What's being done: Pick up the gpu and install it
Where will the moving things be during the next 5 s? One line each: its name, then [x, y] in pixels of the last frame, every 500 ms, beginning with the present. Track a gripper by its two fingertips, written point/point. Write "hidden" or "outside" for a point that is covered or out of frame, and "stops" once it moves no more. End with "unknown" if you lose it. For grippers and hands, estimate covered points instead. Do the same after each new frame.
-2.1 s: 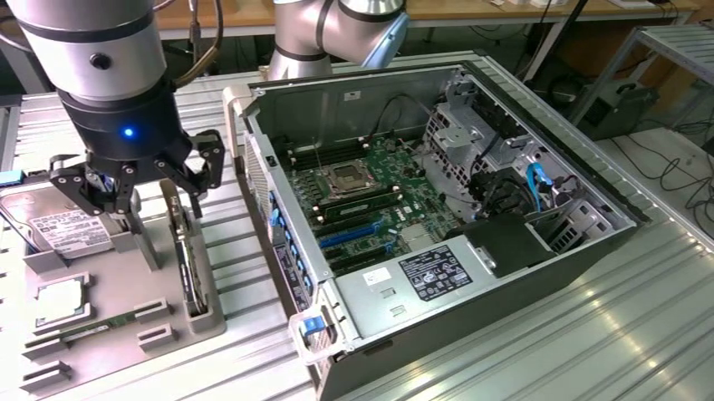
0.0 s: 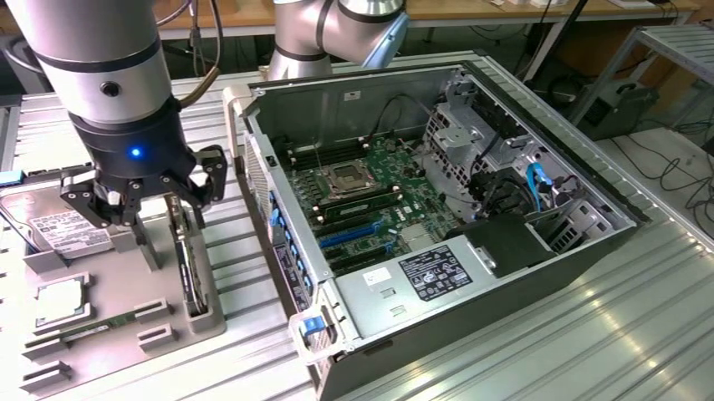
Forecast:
gripper: [199, 225]/[146, 238] [199, 226]/[147, 240] [200, 228]/[148, 242] [201, 230]/[149, 244] [201, 232]/[150, 246] [201, 233]/[150, 247] [202, 235]/[151, 248] [202, 236]/[152, 250] [203, 240]/[153, 254] [205, 245]/[155, 259] [206, 249]/[157, 263]

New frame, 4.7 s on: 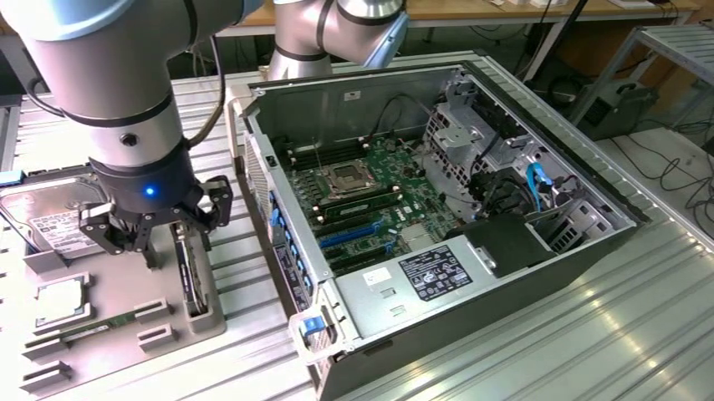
graphics card with fan: [186, 254] [186, 254] [186, 254] [186, 254] [186, 254] [186, 254] [186, 254] [184, 250] [173, 231] [167, 220] [165, 215]
gripper: [205, 247]/[156, 261] [206, 250]/[157, 265] [207, 254]/[159, 268] [208, 256]/[160, 270] [208, 258]/[161, 273] [209, 261]/[162, 275] [206, 267]/[169, 278] [196, 270]/[181, 275] [189, 250]/[172, 254] [182, 231]/[164, 236] [179, 225]/[161, 229]

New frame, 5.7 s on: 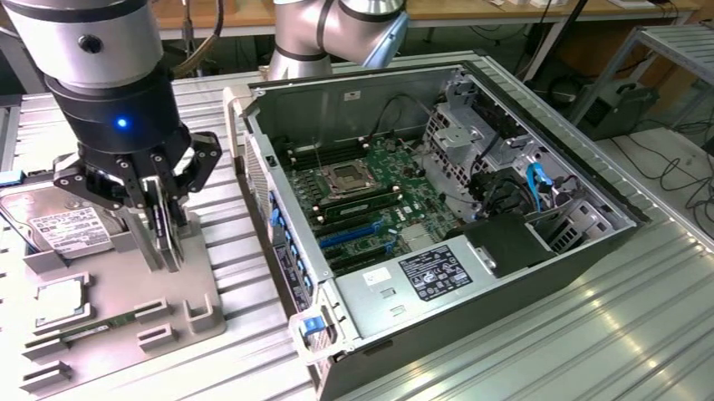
graphics card with fan: [162, 208] [159, 201] [156, 192] [152, 183] [148, 172] [146, 166] [145, 162] [143, 159] [140, 152] [136, 141] [133, 131]
gripper: [177, 218]/[159, 222] [174, 211]/[155, 215] [172, 205]/[153, 209] [169, 196]/[149, 200] [165, 186]/[145, 190] [164, 181]/[142, 185] [164, 180]/[142, 185] [162, 176]/[141, 181] [160, 170]/[138, 174] [157, 162]/[135, 166] [154, 152]/[130, 156]

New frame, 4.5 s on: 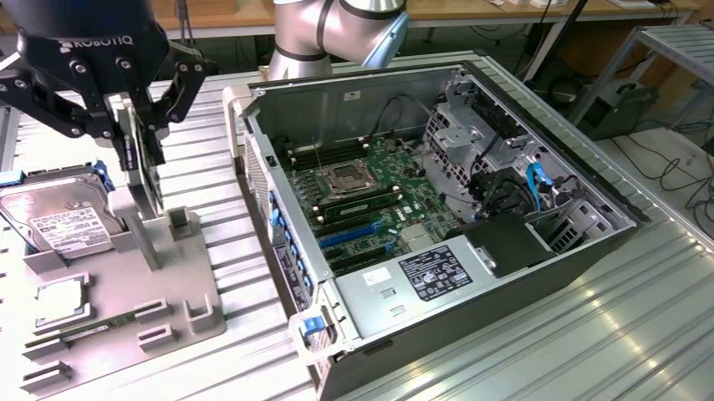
graphics card with fan: [136, 141] [133, 131] [129, 122] [127, 114] [124, 107] [122, 100] [120, 95] [118, 90] [116, 87] [116, 87] [124, 86]
gripper: [157, 162]/[135, 166] [154, 152]/[130, 156] [150, 142]/[126, 146] [147, 133]/[122, 137] [144, 126]/[119, 129] [142, 119]/[116, 123] [140, 113]/[114, 117] [138, 106]/[111, 110] stops

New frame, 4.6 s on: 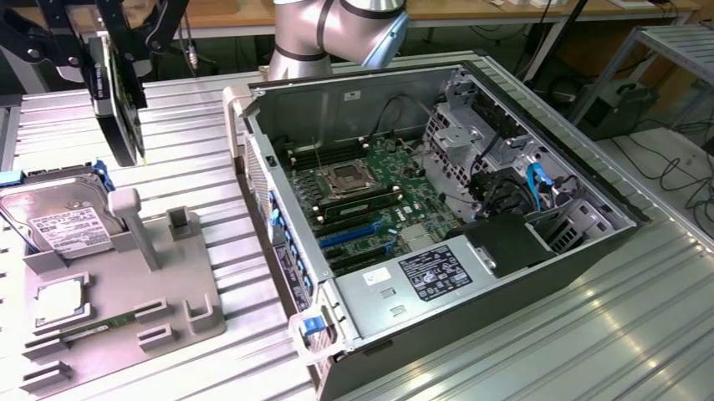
graphics card with fan: [116, 87] [126, 85] [138, 84] [153, 82] [168, 80] [179, 79] [190, 78] [201, 77] [212, 76] [224, 76] [235, 75]
gripper: [138, 106]/[111, 110] [145, 105]/[119, 109] [158, 104]/[132, 107] [170, 102]/[145, 106] [184, 100]/[159, 104] [195, 99]/[171, 102] [205, 98]/[181, 101] [215, 96]/[192, 99] [225, 95]/[202, 98] [235, 94]/[213, 97] [244, 93]/[222, 96]

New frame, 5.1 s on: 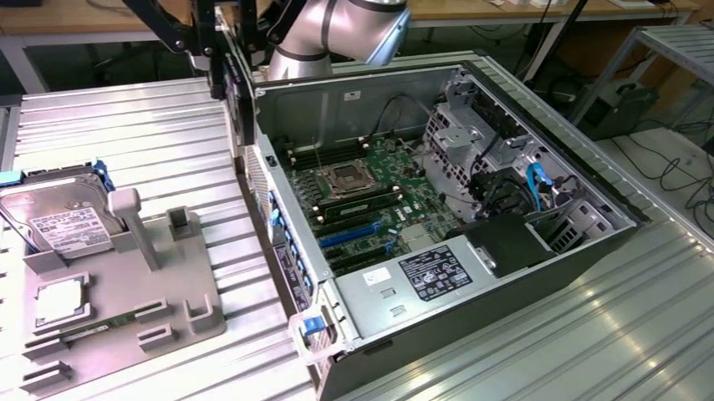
graphics card with fan: [238, 75] [248, 74] [259, 74] [268, 73] [277, 73] [285, 72] [293, 72] [302, 71] [309, 70] [315, 70] [319, 70]
gripper: [246, 92]/[224, 95] [255, 91]/[233, 94] [265, 90]/[244, 93] [274, 89]/[253, 92] [282, 88]/[262, 91] [290, 87]/[270, 90] [296, 86]/[277, 89] [301, 85]/[282, 88] [307, 85]/[288, 87] [312, 84]/[293, 87] [317, 84]/[298, 86]

